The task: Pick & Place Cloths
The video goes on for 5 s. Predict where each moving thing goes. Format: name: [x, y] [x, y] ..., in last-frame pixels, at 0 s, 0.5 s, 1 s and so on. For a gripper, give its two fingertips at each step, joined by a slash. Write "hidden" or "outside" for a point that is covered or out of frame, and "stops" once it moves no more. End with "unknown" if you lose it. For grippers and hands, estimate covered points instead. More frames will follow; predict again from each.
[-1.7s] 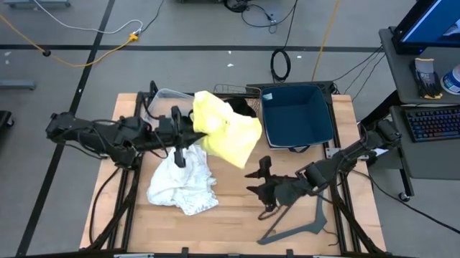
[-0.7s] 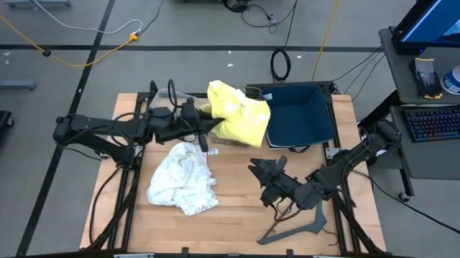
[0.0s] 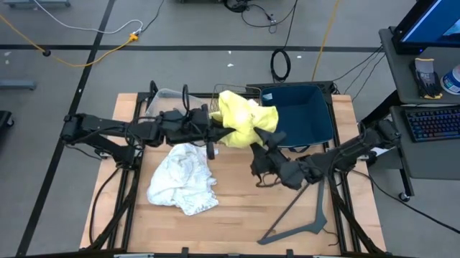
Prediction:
yellow cloth: [244, 120] [240, 123] [237, 126] [238, 124] [242, 119] [254, 104] [278, 79] [298, 73] [301, 78] [298, 82] [295, 87]
robot's left gripper: [235, 127]/[235, 128] [237, 133]/[237, 134] [237, 137]/[237, 137] [236, 132]/[237, 141] [223, 121]/[224, 134] [208, 123]/[211, 134] [208, 130]/[211, 141] [207, 131]/[210, 142] [211, 133]/[214, 144] stops
robot's right gripper: [250, 139]/[255, 128] [241, 135]/[246, 124] [240, 136]/[241, 133] [249, 127]/[250, 125] [253, 124]/[254, 122] [269, 107]/[271, 105] [288, 83]/[291, 81] [312, 83]/[315, 82] [311, 89]/[314, 88] [309, 90]/[312, 90] [306, 94]/[309, 93]

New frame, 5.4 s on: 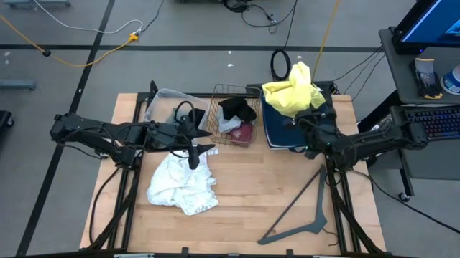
yellow cloth: [293, 92] [294, 90] [287, 84] [281, 73] [281, 82] [283, 99] [287, 111] [289, 119] stops
robot's left gripper: [212, 134]/[215, 145] [212, 134]/[215, 145] [212, 134]/[215, 145] [212, 134]/[215, 145] [212, 134]/[215, 144] [212, 134]/[215, 144] [212, 134]/[216, 144] [212, 134]/[216, 145] [212, 135]/[215, 146] [211, 144]/[212, 155] [203, 156]/[204, 166]
robot's right gripper: [304, 100]/[307, 99] [308, 100]/[311, 99] [301, 92]/[304, 91] [293, 76]/[297, 75] [290, 85]/[292, 83] [300, 94]/[302, 92] [298, 114]/[300, 112] [298, 117]/[301, 114] [293, 125]/[300, 117] [298, 128]/[306, 117] [301, 122]/[310, 113]

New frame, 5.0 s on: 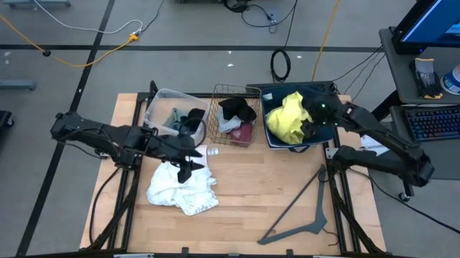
white cloth: [183, 181] [183, 181] [183, 181] [183, 181] [184, 181] [191, 184] [206, 192] [220, 201] [233, 205] [240, 198] [242, 190]
robot's left gripper: [203, 156]/[204, 166] [189, 167]/[193, 176] [174, 167]/[181, 175] [174, 168]/[181, 175] [179, 173]/[186, 181] [191, 181]/[192, 182] [210, 196]/[211, 197] [222, 196]/[222, 196] [233, 193]/[233, 193] [239, 177]/[239, 177] [239, 175]/[239, 175]
robot's right gripper: [301, 122]/[310, 113] [292, 121]/[298, 112] [291, 120]/[296, 111] [291, 120]/[296, 111] [291, 120]/[296, 111] [291, 120]/[296, 111] [290, 126]/[292, 117] [288, 136]/[285, 124] [280, 167]/[271, 152] [263, 182]/[257, 166] [251, 182]/[246, 161]

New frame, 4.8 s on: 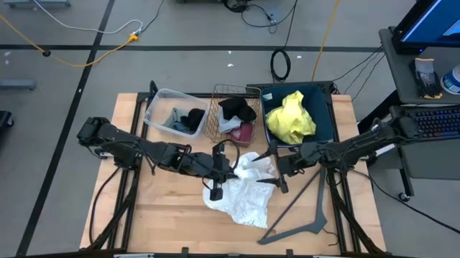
white cloth: [242, 190] [242, 191] [241, 191] [241, 191] [246, 182] [262, 147] [278, 113] [291, 104] [294, 104] [292, 109] [290, 113]
robot's left gripper: [239, 175]/[239, 175] [239, 176]/[239, 176] [240, 178]/[240, 179] [241, 180]/[240, 183] [231, 175]/[229, 184] [209, 163]/[209, 174] [205, 161]/[207, 171] [208, 165]/[210, 175] [209, 169]/[210, 179] stops
robot's right gripper: [256, 180]/[252, 162] [239, 183]/[235, 163] [233, 189]/[227, 171] [230, 180]/[230, 179] [233, 175]/[233, 173] [250, 148]/[250, 146] [292, 98]/[293, 97] [308, 79]/[309, 78] [304, 80]/[306, 79] [297, 98]/[298, 98] [292, 114]/[293, 113]

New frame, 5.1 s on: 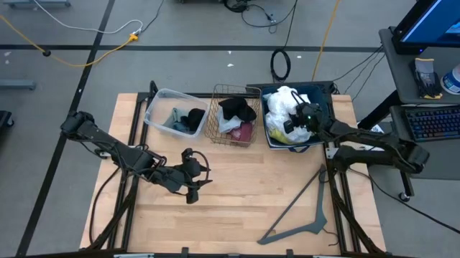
robot's right gripper: [290, 116]/[291, 115] [285, 119]/[289, 117] [280, 126]/[287, 118] [282, 127]/[288, 118] [283, 125]/[289, 115] [282, 123]/[289, 113] [282, 116]/[293, 104] [286, 106]/[299, 95] [294, 121]/[308, 113] [296, 119]/[310, 109] [302, 128]/[315, 118]

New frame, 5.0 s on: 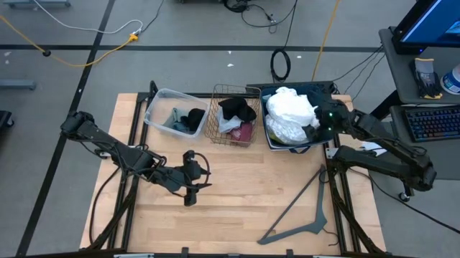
robot's left gripper: [211, 174]/[211, 184] [209, 172]/[209, 182] [195, 158]/[196, 169] [185, 160]/[185, 169] [180, 159]/[180, 168] [183, 156]/[182, 165] [183, 155]/[182, 164] [184, 159]/[183, 168] [189, 155]/[189, 164] [185, 149]/[185, 158] [181, 147]/[181, 156]
robot's right gripper: [302, 128]/[315, 118] [302, 123]/[315, 112] [300, 127]/[309, 113] [296, 135]/[301, 121] [296, 139]/[296, 135] [314, 142]/[314, 142] [314, 144]/[314, 144] [294, 149]/[294, 149] [290, 153]/[290, 153] stops

